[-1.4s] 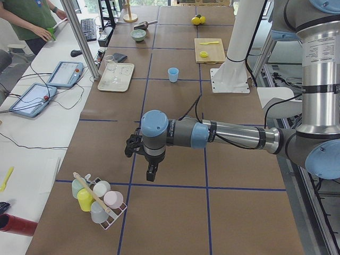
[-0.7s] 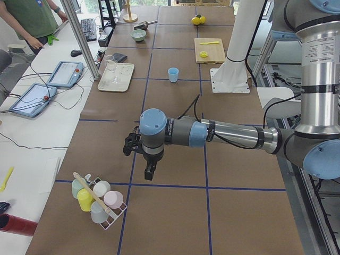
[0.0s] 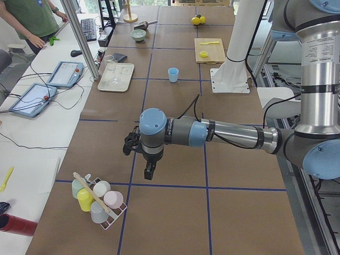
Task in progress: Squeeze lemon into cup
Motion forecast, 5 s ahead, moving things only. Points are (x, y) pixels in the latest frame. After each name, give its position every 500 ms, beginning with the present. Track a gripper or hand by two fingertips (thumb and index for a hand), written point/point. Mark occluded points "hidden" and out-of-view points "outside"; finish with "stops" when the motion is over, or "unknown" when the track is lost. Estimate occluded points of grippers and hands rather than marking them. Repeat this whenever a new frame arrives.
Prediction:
hand on the left: (45, 43)/(44, 46) (46, 44)/(45, 47) (48, 45)/(46, 48) (49, 46)/(47, 49) (48, 46)/(47, 49) (47, 46)/(48, 49) (49, 46)/(48, 51) stops
robot's right gripper: (173, 4)/outside (172, 5)/(169, 1) (171, 15)/(168, 11) (180, 30)/(178, 26) (192, 45)/(191, 40) (200, 53)/(199, 47) (201, 56)/(200, 50) stops

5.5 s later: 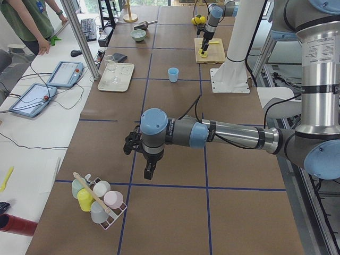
yellow lemon slice: (202, 52) (200, 51) (196, 51) (191, 53) (180, 58) (171, 63) (173, 64) (175, 65) hidden hidden hidden
robot's right gripper: (201, 55)/(200, 51) (198, 52)/(198, 49) (196, 53)/(196, 50) (189, 54)/(190, 51) (175, 58)/(176, 53) (168, 65)/(169, 61) (171, 69)/(172, 64) (172, 70)/(173, 66) (173, 71)/(174, 64) (173, 70)/(173, 62) (166, 60)/(165, 52)

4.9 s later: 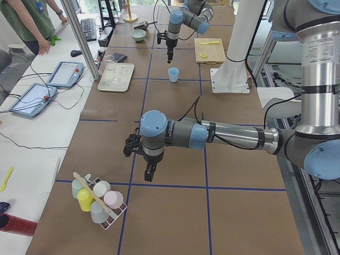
metal muddler with black tip: hidden hidden hidden hidden hidden (164, 130) (164, 130) (164, 130) (164, 130) (162, 127) (158, 122)
robot's left gripper: (150, 178)/(156, 160) (145, 171)/(152, 153) (130, 159)/(141, 144) (121, 151)/(133, 136) (130, 134)/(142, 121) (139, 131)/(146, 118) (143, 129)/(145, 121) (147, 131)/(149, 123) (150, 134)/(152, 126) (151, 133)/(152, 127) (151, 129)/(152, 126)
robot's right gripper: (167, 63)/(167, 55) (158, 45)/(156, 38) (156, 33)/(156, 26) (158, 14)/(158, 9) (169, 4)/outside (172, 5)/outside stops

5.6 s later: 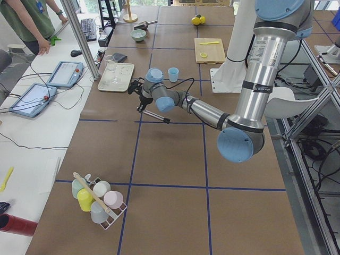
metal muddler with black tip: (154, 115) (141, 92) (144, 76) (149, 61) (155, 53) (162, 55) (168, 57) (169, 60) (170, 63) (163, 62) (156, 61)
robot's left gripper: (140, 112)/(142, 109) (129, 84)/(132, 82) (132, 63)/(136, 62) (140, 45)/(144, 44) (155, 36)/(159, 35) (161, 43)/(164, 41) (164, 48)/(168, 46) (164, 52)/(168, 51) (166, 54)/(169, 52) (165, 47)/(168, 45) (155, 47)/(159, 45)

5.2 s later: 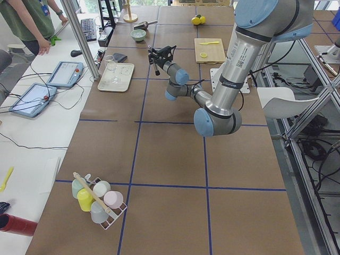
metal muddler with black tip: (154, 61) (150, 73) (147, 85) (147, 98) (153, 113) (156, 123) (160, 125) (164, 128) (165, 129) (165, 129) hidden
hand on the right: (63, 23)/(66, 23) (61, 21)/(65, 20) (59, 18)/(64, 18) (59, 14)/(64, 13) outside outside outside (64, 22)/(69, 21) stops
robot's left gripper: (149, 51)/(152, 50) (138, 62)/(142, 61) (134, 75)/(137, 73) (133, 96)/(136, 93) (140, 113)/(141, 110) (142, 127)/(143, 123) (149, 129)/(150, 125) (152, 130)/(153, 127) (152, 133)/(154, 125) (145, 131)/(149, 120) (125, 159)/(135, 145)

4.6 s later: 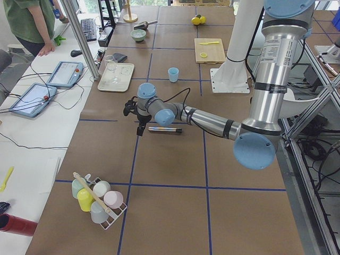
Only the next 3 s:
hand on the left: (54, 49)/(46, 55) (54, 49)/(47, 55) (54, 49)/(47, 55) (54, 49)/(47, 54) (54, 49)/(47, 54) (56, 47)/(52, 53) (58, 45)/(57, 52)
robot's left gripper: (140, 136)/(146, 124) (125, 169)/(135, 154) (138, 188)/(145, 169) (140, 189)/(146, 169) (143, 186)/(148, 166) stops

